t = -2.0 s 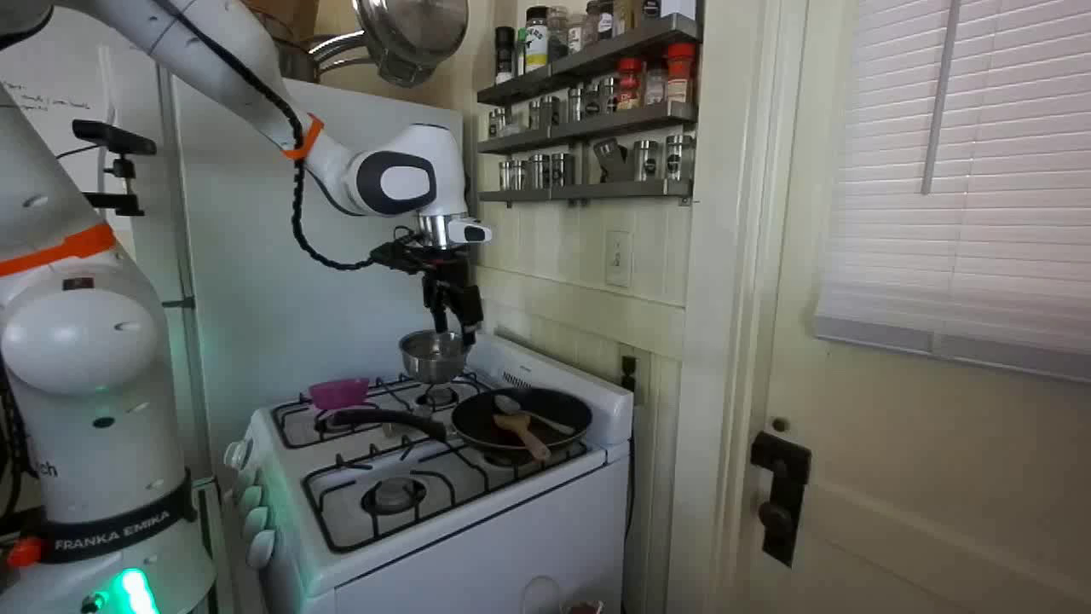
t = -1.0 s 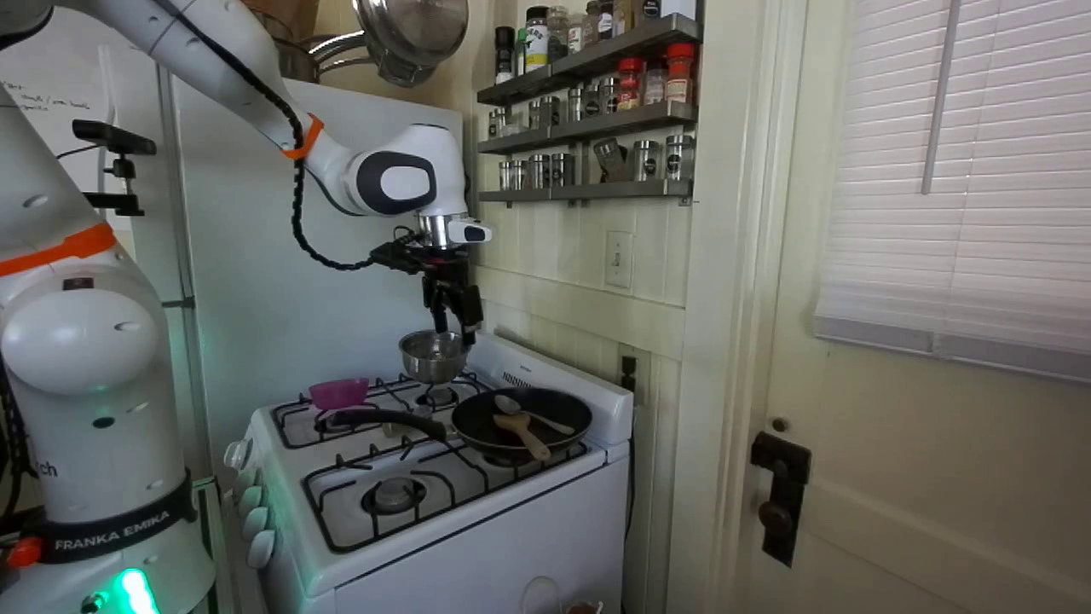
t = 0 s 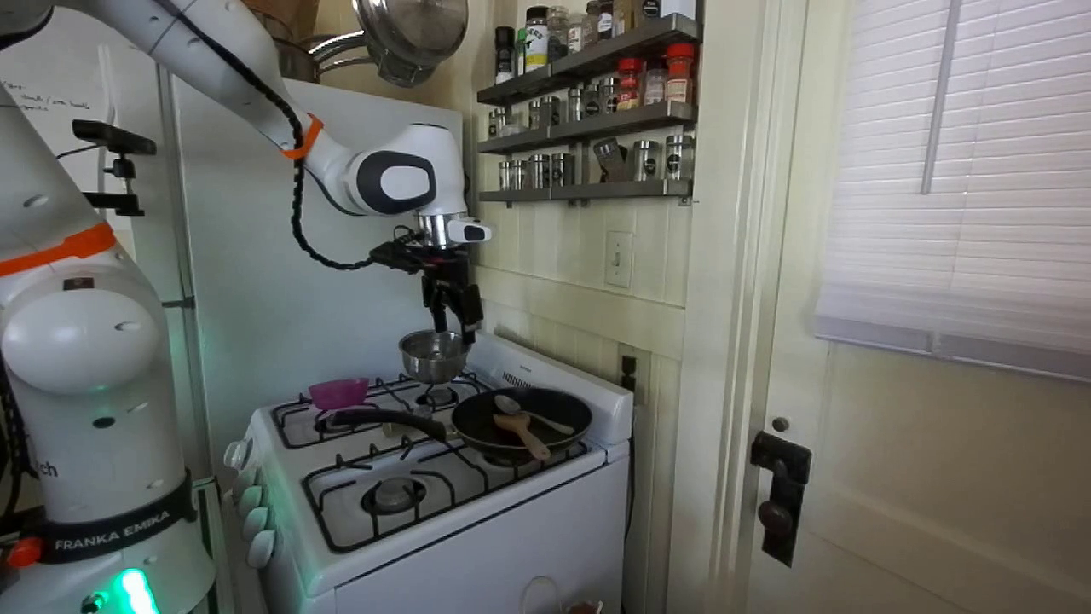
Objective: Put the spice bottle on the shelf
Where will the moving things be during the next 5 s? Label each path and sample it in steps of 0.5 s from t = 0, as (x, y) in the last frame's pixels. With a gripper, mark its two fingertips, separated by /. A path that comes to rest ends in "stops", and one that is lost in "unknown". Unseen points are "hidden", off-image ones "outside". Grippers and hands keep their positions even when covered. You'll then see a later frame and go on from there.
glass spice bottle with silver lid: (423, 426) (423, 426) (423, 426) (423, 426) (423, 426) (423, 426) (423, 426) (423, 426) (420, 424) (421, 383) (428, 331)
gripper: (469, 344)/(443, 333) (447, 349)/(421, 339) (425, 366)/(409, 354) (420, 374)/(406, 362) (417, 393)/(404, 379) (426, 411)/(410, 396) (421, 417)/(402, 403) (419, 429)/(402, 414) (417, 430)/(407, 423) (432, 393)/(421, 390) (448, 328)/(438, 328)

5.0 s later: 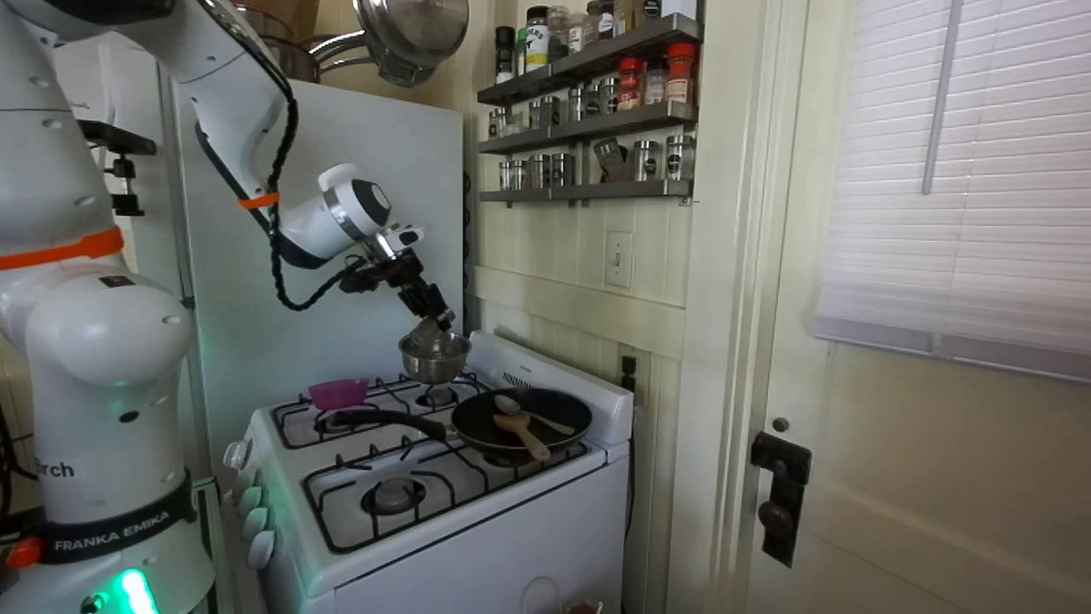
glass spice bottle with silver lid: (428, 331) (438, 285) (443, 258) (455, 236) (491, 156) (500, 138) (489, 140) (497, 162) (513, 164) (526, 160) (539, 157)
gripper: (448, 328)/(438, 328) (458, 280)/(450, 281) (463, 253)/(455, 256) (473, 232)/(465, 237) (507, 139)/(502, 150) (515, 130)/(508, 138) (498, 125)/(487, 128) (513, 162)/(504, 164) (527, 158)/(519, 160) (534, 137)/(527, 141) (546, 142)/(537, 145)

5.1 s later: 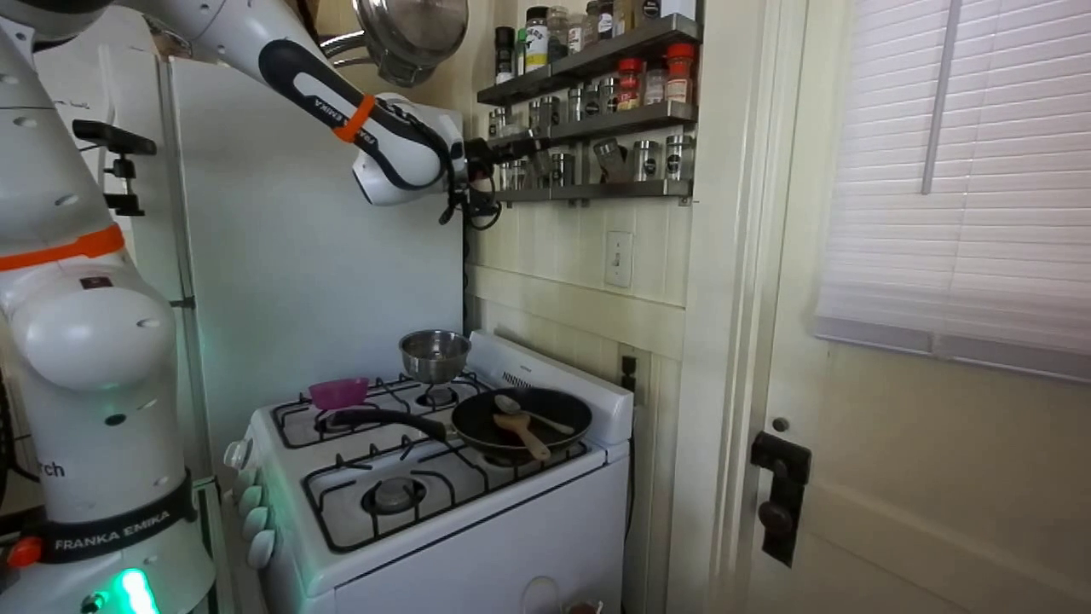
glass spice bottle with silver lid: (540, 157) (547, 154) (553, 157) (559, 161) (565, 164) (570, 164) stops
gripper: (547, 142)/(538, 146) (552, 139)/(543, 143) (558, 142)/(549, 145) (565, 145)/(556, 148) (570, 151)/(561, 154) (573, 151)/(564, 154) (577, 151)/(568, 154) stops

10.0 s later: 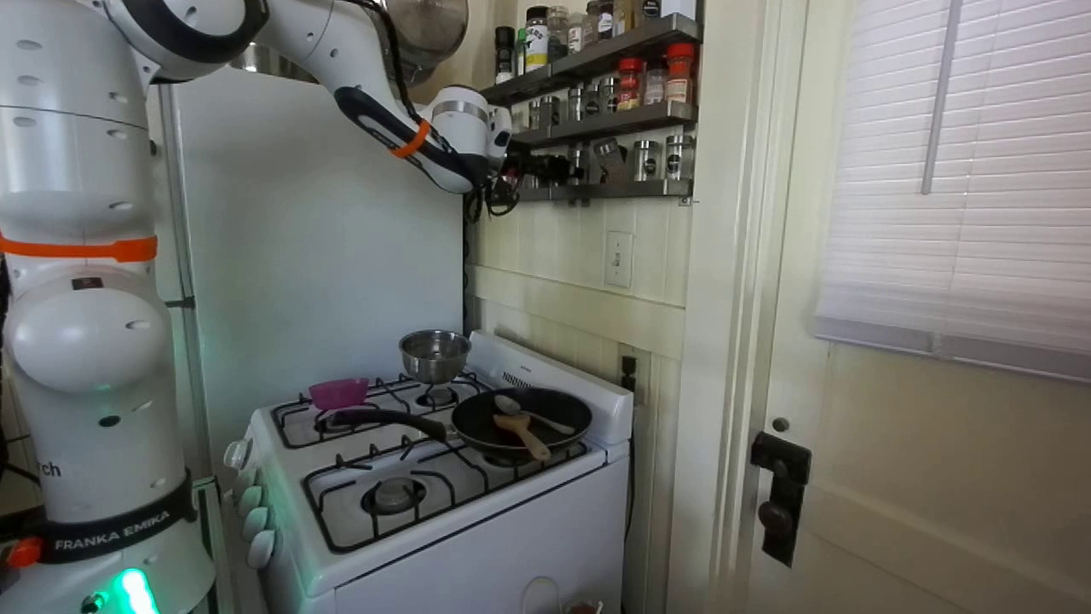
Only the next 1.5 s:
gripper: (582, 173)/(570, 176) (568, 175)/(557, 178) (544, 178)/(538, 180) (511, 215)/(494, 215)

